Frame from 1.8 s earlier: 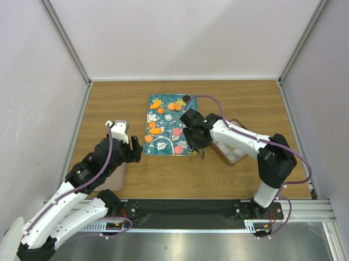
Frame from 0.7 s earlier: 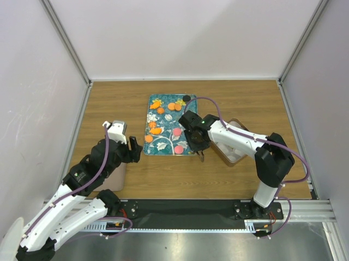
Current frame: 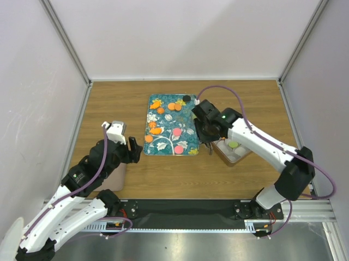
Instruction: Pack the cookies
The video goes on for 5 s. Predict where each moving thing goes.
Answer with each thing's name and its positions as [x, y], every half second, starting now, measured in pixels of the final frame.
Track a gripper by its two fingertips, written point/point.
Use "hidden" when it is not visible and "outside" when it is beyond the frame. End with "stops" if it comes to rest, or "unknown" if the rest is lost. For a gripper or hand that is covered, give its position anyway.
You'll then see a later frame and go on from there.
metal tongs: [203, 134] [225, 139] [227, 150] [225, 152] [224, 152] [223, 152] [223, 151] [225, 144] [213, 137] [193, 138] [186, 141]
green cookie: [195, 115] [218, 120] [219, 133] [216, 136] [216, 138] [215, 139] [215, 139] [215, 139] hidden [215, 139] [215, 139]
robot's right gripper: [201, 142]/[207, 140] [223, 149]/[229, 148] [223, 156]/[229, 156] [221, 158]/[227, 158] [220, 157]/[226, 157] [219, 157]/[226, 157] [218, 157]/[226, 157] [220, 156]/[228, 156] [212, 139]/[220, 139] [189, 149]/[198, 146] [185, 149]/[193, 146]

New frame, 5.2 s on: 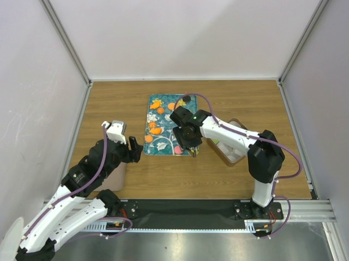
metal tongs: [185, 142] [185, 144] [187, 140] [196, 135] [223, 148] [231, 158] [230, 161] [229, 162] [228, 162] [229, 159] [210, 137]
pink cookie: hidden hidden hidden [193, 113] [215, 128] [224, 139] [224, 145] stops
robot's right gripper: [184, 150]/[192, 147] [184, 151]/[192, 148] [184, 150]/[190, 148] [193, 139]/[199, 137] [226, 156]/[232, 156] [228, 168]/[234, 168] [225, 167]/[232, 167] [224, 167]/[232, 167] [224, 167]/[233, 167] [225, 167]/[233, 167] [212, 147]/[220, 147]

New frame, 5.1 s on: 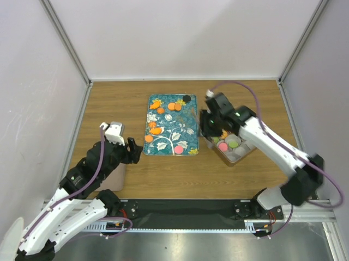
metal tongs: [202, 129] [137, 106] [123, 127] [124, 129] stops
robot's left gripper: [129, 144]/[142, 147] [108, 132]/[122, 133] [107, 136]/[121, 137] [108, 137]/[123, 138] [108, 137]/[123, 138] [107, 136]/[122, 137] [105, 134]/[121, 132] [125, 151]/[135, 149] [128, 157]/[135, 154] [121, 159]/[128, 155] [124, 161]/[128, 158]
robot's right gripper: [198, 135]/[206, 136] [133, 116]/[140, 115] [122, 136]/[130, 133] [123, 135]/[133, 130] [122, 136]/[134, 129] [122, 128]/[135, 121] [135, 104]/[150, 101] [175, 117]/[190, 117] [187, 132]/[201, 132] [187, 136]/[201, 137] [187, 137]/[200, 138]

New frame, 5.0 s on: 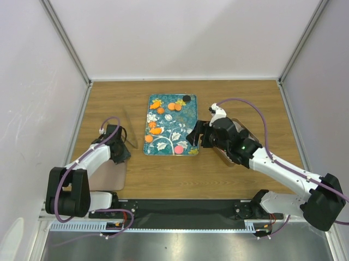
rose-gold tin lid: [105, 172] [110, 174] [111, 171] [118, 167] [130, 160] [138, 154] [148, 148] [175, 113] [191, 94] [194, 99] [194, 102]
robot's left gripper: [124, 161]/[128, 158] [126, 158]/[126, 158] [124, 151]/[124, 151] [131, 146]/[131, 146] [142, 137]/[142, 137] [152, 132]/[152, 132] [152, 126]/[160, 122] [151, 102]/[168, 102] [170, 112]/[189, 124] [184, 112]/[200, 125] [190, 107]/[201, 115]
robot's right gripper: [187, 137]/[200, 137] [186, 137]/[200, 137] [183, 140]/[196, 139] [157, 157]/[166, 152] [142, 162]/[152, 157] [143, 154]/[150, 151] [153, 149]/[155, 149] [175, 118]/[177, 118] [196, 95]/[198, 96] [199, 100]/[201, 101] [199, 104]/[201, 105]

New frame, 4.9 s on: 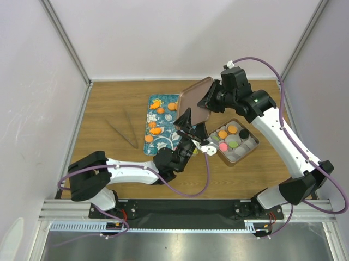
rose-gold tin lid: [195, 103] [192, 99] [194, 104] [201, 116] [209, 129] [213, 133] [216, 134] [214, 133] [213, 132] [223, 127] [232, 124]
square cookie tin with paper cups: [233, 142] [233, 142] [233, 142] [233, 142] [233, 142] [233, 142] [233, 142] [232, 141] [233, 134] stops
robot's left gripper: [191, 108]/[203, 116] [197, 111]/[198, 112] [200, 111]/[201, 112] [200, 109]/[201, 110] [202, 118]/[203, 118] [207, 123]/[208, 123] [207, 122]/[208, 122] [205, 122]/[206, 121] [204, 121]/[205, 120] [213, 112]/[214, 112] [223, 110]/[223, 110]
robot's right gripper: [199, 104]/[201, 105] [196, 100]/[199, 102] [211, 86]/[229, 92] [248, 108]/[264, 117] [244, 132]/[257, 139] [249, 132]/[263, 139] [251, 133]/[262, 140] [253, 138]/[259, 142] [252, 144]/[254, 145] [249, 135]/[259, 142] [253, 116]/[265, 129]

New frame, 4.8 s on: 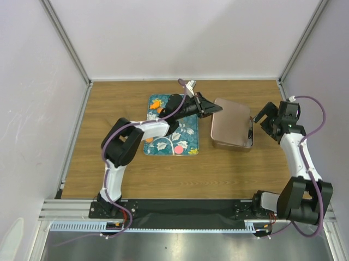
rose-gold tin lid: [231, 122] [235, 123] [239, 123] [240, 125] [239, 126] [236, 127] [233, 128] stops
robot's left gripper: [221, 108]/[222, 108] [226, 108]/[226, 107] [231, 110]/[232, 109] [232, 111]/[232, 111] [230, 112]/[231, 110] [224, 113]/[225, 110] [216, 115]/[218, 112] [211, 115]/[213, 111] [206, 117]/[210, 113] [210, 128]/[216, 125] [210, 128]/[216, 125]
robot's right gripper: [254, 119]/[267, 131] [250, 117]/[259, 130] [252, 114]/[260, 127] [248, 117]/[256, 130] [247, 120]/[254, 131] [245, 121]/[252, 131] [242, 123]/[250, 134] [241, 124]/[249, 135] [240, 124]/[250, 134] [238, 124]/[250, 133] [236, 124]/[248, 132]

